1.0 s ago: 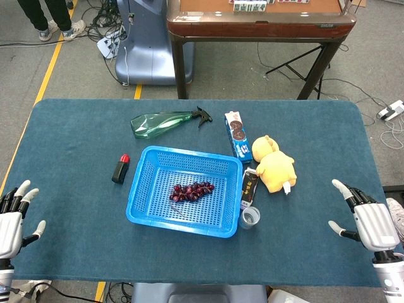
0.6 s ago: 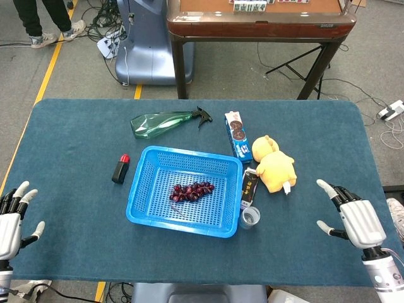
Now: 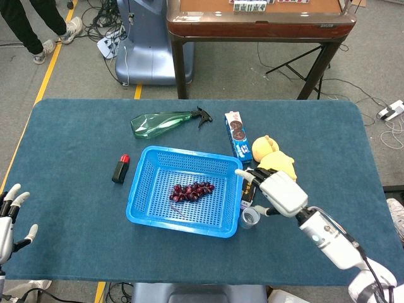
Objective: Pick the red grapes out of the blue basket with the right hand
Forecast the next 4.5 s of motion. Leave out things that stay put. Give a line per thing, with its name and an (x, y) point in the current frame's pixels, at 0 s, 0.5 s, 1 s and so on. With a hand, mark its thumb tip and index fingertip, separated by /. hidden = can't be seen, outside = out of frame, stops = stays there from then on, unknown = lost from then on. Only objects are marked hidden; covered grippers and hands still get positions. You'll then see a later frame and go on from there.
bunch of red grapes: (192, 192) (192, 192) (192, 192) (191, 193) (189, 188) (191, 171) (229, 144) (241, 136) (223, 146) (206, 157)
left robot hand: (36, 225)/(28, 194) (37, 224)/(29, 192) (35, 223)/(27, 191) (32, 224)/(24, 193) (32, 224)/(24, 192) (32, 222)/(24, 191) (36, 222)/(29, 191) (36, 223)/(29, 192) (40, 221)/(34, 189) (48, 220)/(44, 189)
right robot hand: (254, 208)/(236, 171) (206, 202)/(183, 174) (200, 202)/(181, 179) (195, 202)/(181, 184) (193, 196)/(182, 179) (197, 181)/(187, 161) (237, 158)/(228, 135) (249, 148)/(239, 117) (263, 158)/(255, 117) (312, 199)/(313, 158)

